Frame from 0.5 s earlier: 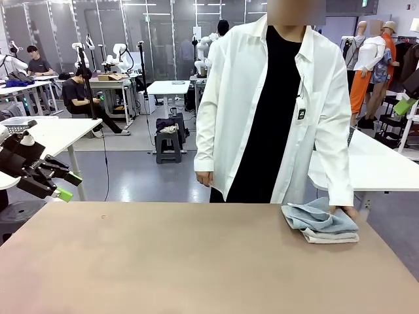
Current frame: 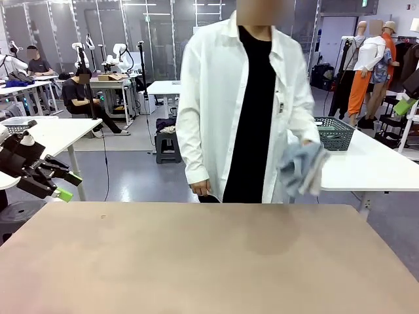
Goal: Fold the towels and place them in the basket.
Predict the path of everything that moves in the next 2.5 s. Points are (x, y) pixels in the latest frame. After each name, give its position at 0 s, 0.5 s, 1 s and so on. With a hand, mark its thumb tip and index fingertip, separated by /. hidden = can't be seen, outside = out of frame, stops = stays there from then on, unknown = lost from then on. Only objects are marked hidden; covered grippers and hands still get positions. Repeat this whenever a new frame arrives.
light blue towel: (301, 167) (311, 150) (321, 134) (326, 130) stops
hand on the left: (211, 192)/(206, 196) (240, 184)/(235, 188) (269, 175)/(265, 180) (284, 169)/(279, 174) (286, 173)/(281, 177) (292, 172)/(287, 177)
hand on the right: (303, 145)/(312, 150) (309, 136)/(318, 140) (316, 128)/(324, 129) (319, 122)/(326, 122) (313, 112)/(315, 111) (293, 121)/(297, 120)

